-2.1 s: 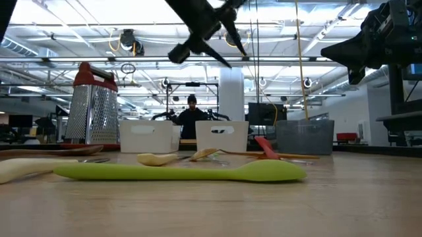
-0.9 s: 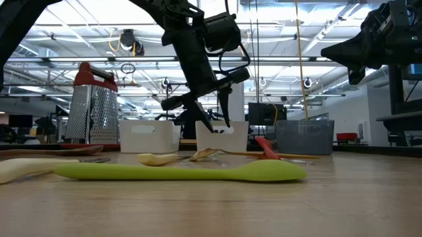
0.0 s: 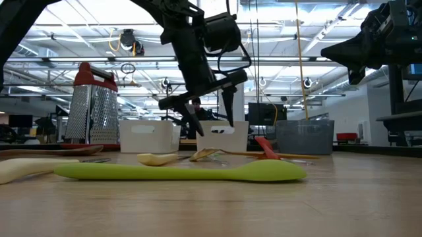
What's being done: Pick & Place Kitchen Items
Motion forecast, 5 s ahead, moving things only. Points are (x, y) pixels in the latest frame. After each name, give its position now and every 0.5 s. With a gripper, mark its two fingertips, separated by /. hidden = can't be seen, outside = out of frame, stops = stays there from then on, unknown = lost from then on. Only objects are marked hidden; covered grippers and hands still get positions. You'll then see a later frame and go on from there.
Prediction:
clear plastic utensil with green end: (216, 159) (216, 159) (216, 159) (211, 158) (206, 158) (211, 156) (218, 154) (224, 150) (223, 141) (216, 131) (191, 118)
red plastic utensil: (267, 148) (267, 148) (267, 148) (266, 148) (266, 149) (270, 150) (275, 152) (280, 153) (283, 154) stops
robot's left gripper: (204, 134)/(232, 125) (203, 146)/(233, 137) (199, 147)/(230, 138) (195, 169)/(225, 164) (197, 169)/(206, 168) (204, 167)/(205, 167) (208, 146)/(208, 146) (215, 144)/(215, 144) (220, 120)/(220, 120) (220, 113)/(220, 113) (211, 86)/(211, 86)

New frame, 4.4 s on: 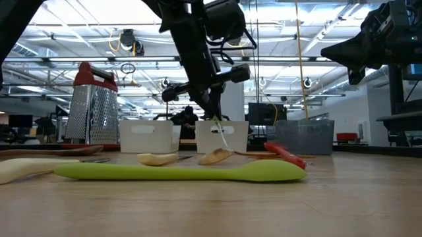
clear plastic utensil with green end: (222, 134) (196, 121) (170, 108) (155, 105) (158, 116) hidden hidden hidden hidden hidden hidden
robot's left gripper: (219, 117)/(219, 117) (215, 94)/(215, 94) (165, 80)/(165, 80) (156, 115)/(157, 115) (158, 128)/(160, 128) (158, 128)/(168, 127) (163, 110)/(175, 106) (182, 81)/(192, 75) (192, 67)/(201, 62) (211, 61)/(220, 52) (210, 63)/(218, 50)

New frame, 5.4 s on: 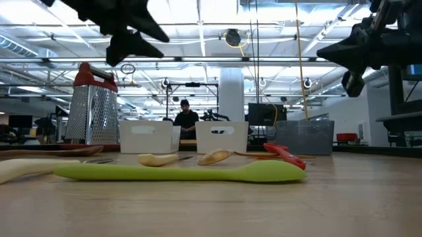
robot's left gripper: (164, 56)/(169, 42) (135, 62)/(136, 46) (133, 64)/(134, 48) (133, 65)/(133, 49) (133, 48)/(129, 31) (124, 40)/(116, 21) (120, 37)/(111, 17) (119, 39)/(110, 18) (120, 39)/(110, 19) (122, 39)/(114, 20) (122, 40)/(113, 21)
robot's right gripper: (316, 53)/(316, 54) (316, 38)/(316, 38) (348, 44)/(348, 44) outside outside outside outside outside outside outside outside

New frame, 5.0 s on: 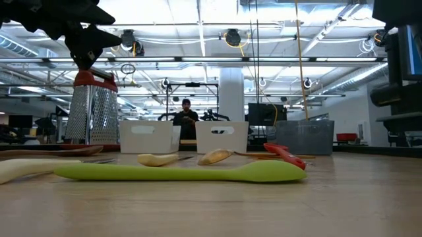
clear-handled brush with red head: hidden hidden hidden hidden hidden hidden (267, 46) (216, 9) (202, 16) (202, 9) (203, 7)
robot's left gripper: (122, 40)/(113, 21) (121, 40)/(113, 20) (121, 39)/(113, 19) (122, 38)/(113, 19) (124, 30)/(115, 9) (127, 19)/outside outside outside outside (199, 6)/outside (220, 5)/outside
robot's right gripper: outside outside outside outside outside (388, 139)/(384, 139) (278, 76)/(276, 75) (214, 19)/(214, 17) (203, 30)/(202, 28) (200, 17)/(199, 15) (201, 18)/(201, 16)

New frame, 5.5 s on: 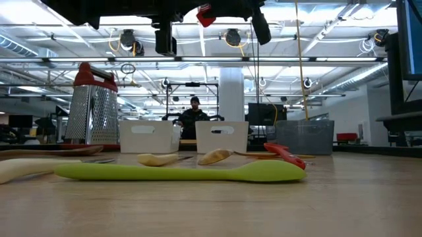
clear-handled brush with red head: (204, 7) (202, 5) (201, 13) (202, 35) (199, 62) (185, 75) (174, 94) (168, 118) hidden hidden hidden
robot's left gripper: outside outside (220, 4)/(220, 4) (217, 40)/(217, 40) (210, 63)/(210, 63) (186, 73)/(186, 73) (171, 93)/(171, 93) (166, 121)/(166, 121) (160, 123)/(160, 123) (159, 124)/(159, 124) (157, 126)/(163, 123)
robot's right gripper: (202, 13)/(201, 11) (202, 15)/(200, 9) (205, 24)/(202, 11) (222, 46)/(217, 34) (263, 79)/(262, 77) (285, 56)/(285, 56) (313, 36)/(313, 36) (314, 47)/(314, 47) stops

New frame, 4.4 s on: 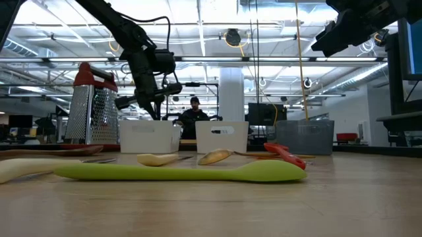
robot's left gripper: (160, 124)/(160, 124) (159, 125)/(163, 123) (159, 118)/(168, 114) (171, 86)/(180, 79) (186, 68)/(195, 59) (192, 48)/(200, 37) (178, 59)/(184, 51) (156, 62)/(161, 53) (135, 76)/(138, 66) (131, 77)/(133, 66) (131, 76)/(132, 65)
robot's right gripper: (312, 48)/(312, 48) (313, 47)/(313, 47) (312, 47)/(312, 47) (315, 45)/(315, 45) (323, 37)/(323, 37) (324, 38)/(324, 39) (303, 45)/(303, 45) (287, 74)/(287, 74) (280, 104)/(280, 104) (282, 123)/(282, 123) (251, 100)/(251, 106)

